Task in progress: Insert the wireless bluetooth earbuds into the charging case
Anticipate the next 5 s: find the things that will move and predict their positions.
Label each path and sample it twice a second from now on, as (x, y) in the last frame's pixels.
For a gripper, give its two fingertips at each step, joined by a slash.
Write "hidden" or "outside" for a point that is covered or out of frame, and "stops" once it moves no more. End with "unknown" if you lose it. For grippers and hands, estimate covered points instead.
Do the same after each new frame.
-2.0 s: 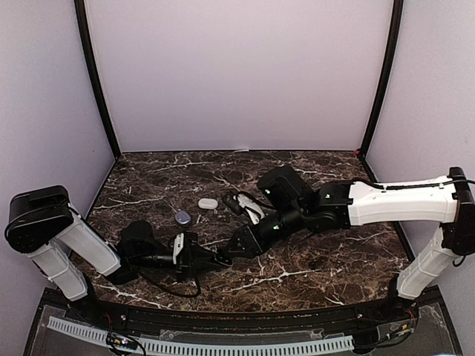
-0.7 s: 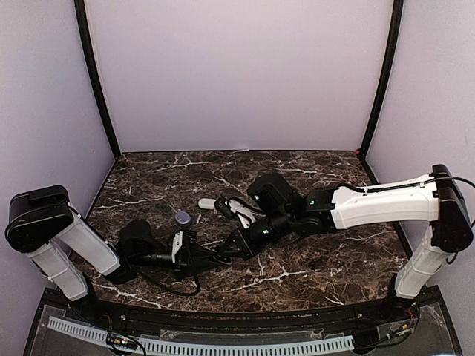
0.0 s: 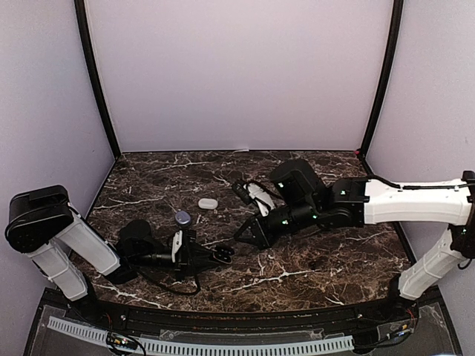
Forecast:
black charging case: (223, 254) (223, 248) (222, 246) (223, 246) (224, 247) (224, 247) (224, 247) (225, 247) (226, 247) (228, 238) (232, 222)
first black earbud: (225, 258) (225, 251) (224, 249) (225, 249) (226, 250) (226, 251) (226, 251) (227, 251) (228, 251) (230, 241) (236, 223)
second black earbud: (313, 264) (313, 264) hidden hidden hidden hidden hidden hidden (284, 253) (251, 218) (243, 206)
robot's left gripper: (218, 255)/(218, 264) (217, 251)/(218, 259) (219, 243)/(220, 251) (217, 248)/(218, 256) (218, 250)/(219, 258) (219, 250)/(219, 258) (219, 250)/(219, 258) (219, 250)/(219, 258) (219, 249)/(220, 257) (222, 243)/(223, 249) (228, 225)/(229, 230)
robot's right gripper: (235, 239)/(236, 238) (288, 253)/(298, 249) (311, 259)/(321, 256) (312, 263)/(322, 261) (309, 262)/(318, 261) (310, 264)/(317, 263) (310, 264)/(316, 263) (308, 261)/(312, 260) (283, 250)/(286, 249) (249, 215)/(252, 213) (241, 204)/(244, 201)

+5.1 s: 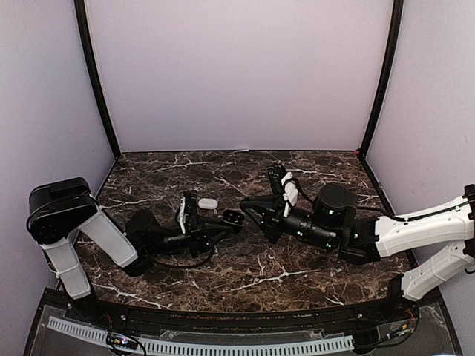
black charging case: (233, 220) (234, 218) (234, 217) (234, 217) (234, 217) (234, 217) (233, 218) (234, 223) (233, 236) stops
first black earbud: (237, 220) (237, 219) (237, 218) (237, 218) (237, 218) (237, 218) (236, 220) (237, 225) (236, 240) stops
second black earbud: (242, 205) (238, 212) (235, 214) (235, 214) (235, 215) (235, 216) (236, 219) (239, 225) (248, 233) (247, 237) (245, 240)
robot's left gripper: (229, 224)/(230, 229) (232, 223)/(232, 229) (231, 221)/(231, 228) (231, 221)/(231, 228) (231, 221)/(231, 228) (231, 221)/(231, 228) (231, 221)/(231, 228) (230, 224)/(230, 232) (226, 243)/(226, 252) (227, 250)/(227, 260) (227, 238)/(228, 248)
robot's right gripper: (241, 205)/(244, 202) (240, 212)/(243, 208) (238, 217)/(241, 213) (239, 217)/(242, 213) (239, 218)/(242, 214) (239, 220)/(244, 213) (241, 220)/(244, 216) (242, 226)/(245, 222) (256, 227)/(258, 223) (257, 239)/(259, 235) (247, 242)/(249, 238)

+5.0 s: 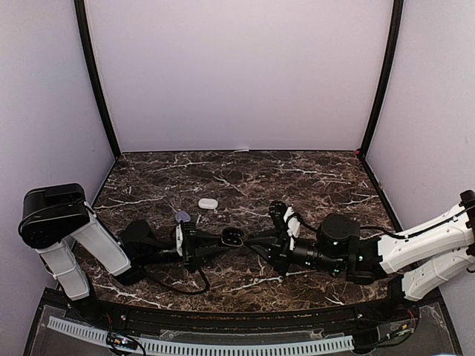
second black earbud: (245, 240) (238, 236) (234, 236) (233, 235) (232, 235) stops
robot's right gripper: (246, 242)/(249, 238) (239, 238)/(242, 234) (236, 238)/(239, 235) (237, 237)/(240, 233) (236, 237)/(239, 234) (235, 237)/(239, 234) (234, 238)/(241, 232) (236, 239)/(244, 232) (236, 240)/(248, 229) (251, 240)/(256, 235) (248, 245)/(251, 242)

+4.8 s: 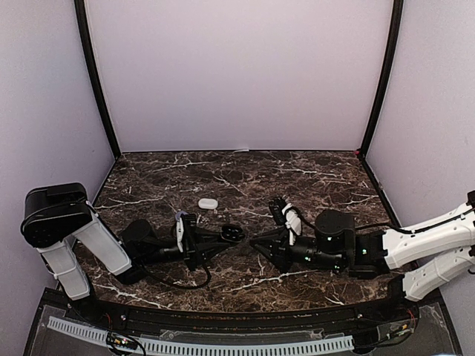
black charging case: (232, 234) (232, 234) (232, 235) (232, 236) (233, 237) (234, 239) (235, 240) (235, 241) (235, 243) (230, 232) (206, 188)
robot's left gripper: (226, 235)/(227, 244) (226, 236)/(228, 245) (226, 238)/(228, 246) (226, 239)/(228, 247) (227, 239)/(228, 248) (228, 242)/(228, 250) (230, 241)/(230, 250) (230, 242)/(230, 251) (230, 242)/(230, 251) (228, 237)/(229, 245) (201, 190)/(205, 192)
robot's right gripper: (251, 242)/(254, 239) (245, 242)/(247, 240) (244, 241)/(244, 240) (239, 244)/(240, 243) (247, 233)/(250, 231) (258, 227)/(264, 224) (252, 241)/(252, 241) (241, 242)/(241, 242) (245, 238)/(245, 238) (251, 236)/(252, 235) (260, 228)/(261, 227)

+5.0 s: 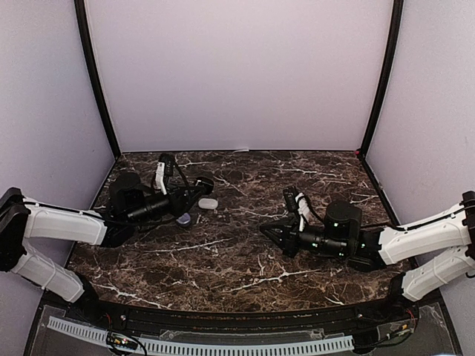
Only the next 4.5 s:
black charging case: (204, 184) (211, 204) (216, 220) stops
robot's left gripper: (200, 189)/(204, 190) (208, 215)/(213, 216) (213, 222)/(218, 222) (198, 219)/(217, 219) (156, 184)/(179, 183) (112, 186)/(140, 187) (108, 191)/(134, 194) (107, 188)/(132, 190) stops
robot's right gripper: (261, 228)/(262, 227) (264, 220)/(265, 220) (274, 218)/(274, 217) (298, 213)/(301, 212) (317, 173)/(342, 176) (340, 186)/(367, 181) (350, 193)/(373, 189) (351, 186)/(377, 184) stops

